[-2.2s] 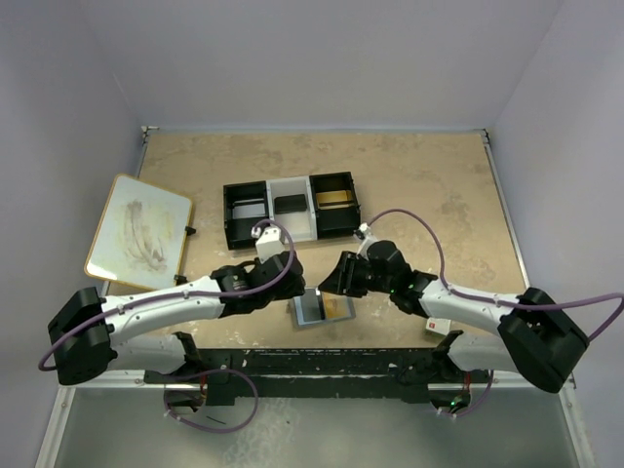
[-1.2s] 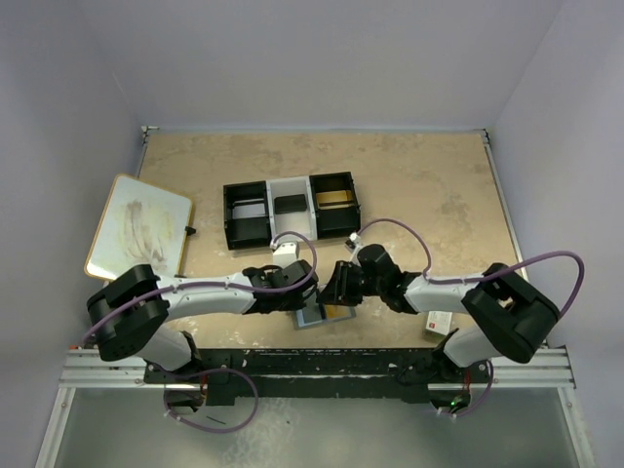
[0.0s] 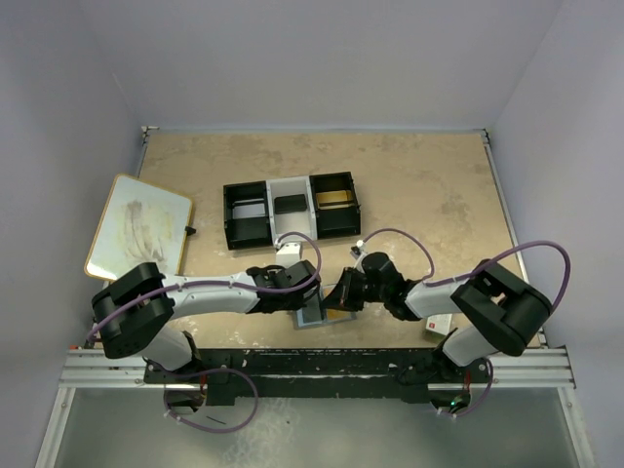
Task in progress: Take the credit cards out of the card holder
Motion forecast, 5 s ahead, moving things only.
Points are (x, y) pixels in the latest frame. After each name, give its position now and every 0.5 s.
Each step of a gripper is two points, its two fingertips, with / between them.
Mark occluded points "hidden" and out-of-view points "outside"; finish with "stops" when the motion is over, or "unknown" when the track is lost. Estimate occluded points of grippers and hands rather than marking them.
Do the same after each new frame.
black credit card: (312, 309) (315, 307) (317, 306) (319, 305) (319, 305) (319, 304) (318, 304) (317, 304) (318, 303) (322, 300) (325, 290)
robot's left gripper: (296, 300)/(298, 300) (296, 300)/(298, 300) (295, 299)/(298, 299) (308, 286)/(315, 286) (307, 303)/(308, 302) (306, 302)/(307, 302) (303, 301)/(305, 301) (300, 300)/(301, 300) (300, 300)/(301, 300) (299, 299)/(300, 299) (293, 299)/(295, 299)
robot's right gripper: (321, 304)/(321, 304) (324, 302)/(324, 302) (327, 300)/(327, 300) (327, 301)/(327, 301) (327, 301)/(327, 301) (324, 301)/(325, 301) (321, 302)/(322, 303) (319, 300)/(319, 300) (320, 300)/(320, 300) (325, 299)/(325, 299) (329, 288)/(329, 288)

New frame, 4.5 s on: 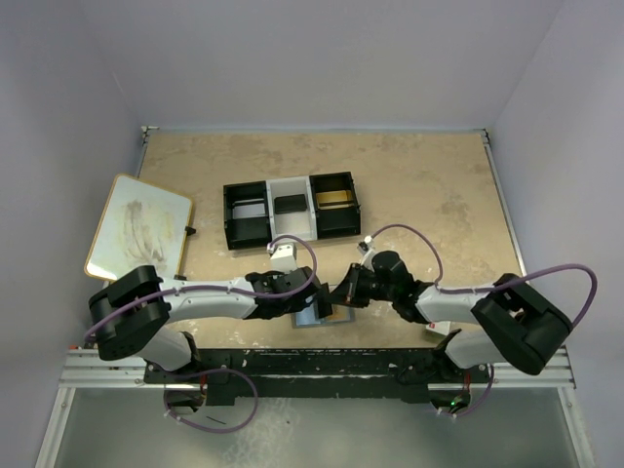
black credit card: (323, 300) (325, 290) (335, 262) (313, 233) (289, 204) hidden hidden hidden hidden hidden hidden
robot's left gripper: (299, 299)/(300, 299) (293, 299)/(295, 299) (263, 260)/(282, 254) (197, 252)/(221, 241) (185, 246)/(211, 236) (169, 243)/(195, 230) stops
robot's right gripper: (326, 298)/(326, 298) (329, 288)/(329, 288) (340, 264)/(340, 264) (332, 233)/(332, 233) (300, 202)/(300, 202) (295, 196)/(295, 196) (293, 189)/(293, 189) (291, 191)/(291, 191) (295, 190)/(295, 190) (294, 190)/(294, 190) (293, 199)/(294, 190)

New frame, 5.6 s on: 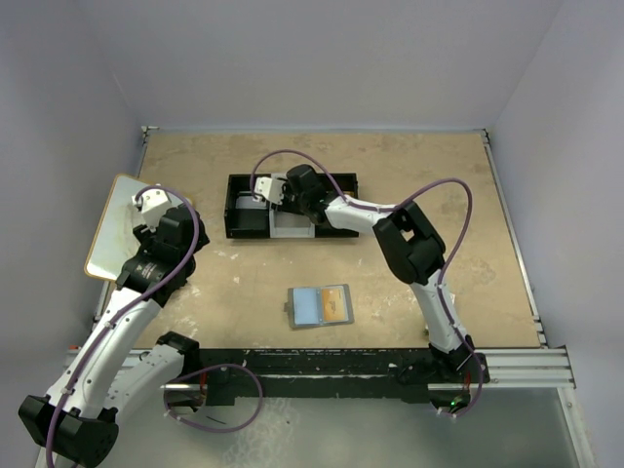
robot's left gripper: (166, 242)/(192, 229) (166, 242)/(192, 229) (181, 241)/(207, 230) (226, 253)/(250, 246) (237, 269)/(258, 261) (198, 254)/(224, 241) (186, 255)/(215, 241) (186, 255)/(215, 241) (186, 256)/(215, 242) (190, 256)/(219, 243) (242, 253)/(270, 247)
robot's right gripper: (291, 201)/(293, 190) (287, 194)/(291, 182) (311, 189)/(324, 182) (335, 283)/(345, 284) (307, 293)/(319, 292) (297, 305)/(314, 302) (290, 305)/(312, 300) (294, 303)/(317, 299) (302, 303)/(316, 301) (293, 304)/(317, 300) (324, 320)/(347, 321)

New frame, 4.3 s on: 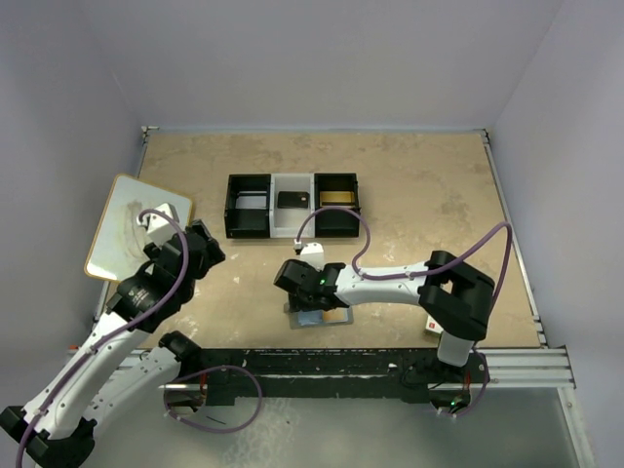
gold credit card: (333, 304) (333, 303) (333, 303) (331, 300) (317, 296) (313, 293) (316, 292) (315, 292) (312, 296) stops
robot's left gripper: (187, 256)/(215, 242) (220, 254)/(248, 246) (279, 260)/(305, 262) (298, 275)/(317, 278) (290, 296)/(300, 297) (295, 308)/(305, 307) (300, 307)/(312, 305) (289, 295)/(303, 293) (295, 281)/(310, 281) (298, 287)/(307, 288) (296, 291)/(303, 291)
robot's right gripper: (297, 303)/(316, 300) (304, 303)/(329, 301) (329, 326)/(349, 330) (336, 312)/(349, 319) (326, 290)/(339, 296) (306, 276)/(319, 278) (314, 265)/(331, 265) (323, 292)/(331, 295) (319, 293)/(323, 295) (318, 294)/(320, 296) (314, 291)/(316, 292)

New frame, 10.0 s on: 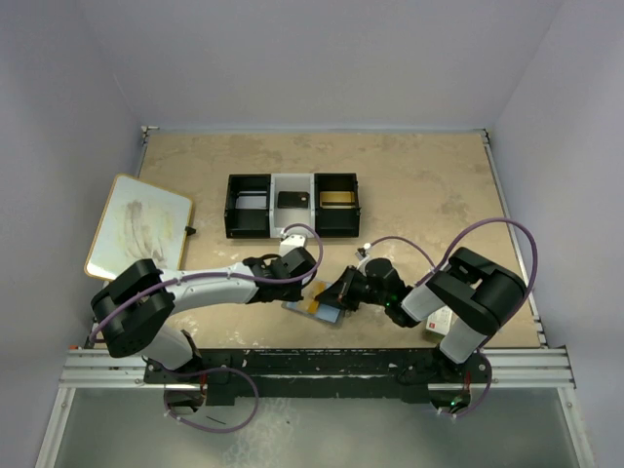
gold credit card: (315, 297) (317, 297) (317, 297) (318, 297) (318, 297) (317, 297) (318, 297) (324, 289) (340, 265) (358, 233) (356, 209)
robot's left gripper: (293, 292)/(297, 293) (291, 293)/(296, 294) (297, 282)/(306, 283) (303, 292)/(307, 293) (304, 293)/(307, 293) (305, 293)/(307, 293) (303, 294)/(305, 294) (298, 295)/(301, 295) (276, 266)/(301, 267) (187, 238)/(214, 228) (188, 240)/(216, 232)
robot's right gripper: (316, 298)/(316, 298) (320, 297)/(320, 297) (321, 298)/(321, 298) (320, 297)/(321, 298) (318, 294)/(320, 296) (317, 292)/(319, 294) (317, 293)/(317, 293) (324, 289)/(324, 289) (341, 265)/(341, 265) (362, 236)/(362, 236) (359, 209)/(359, 209)

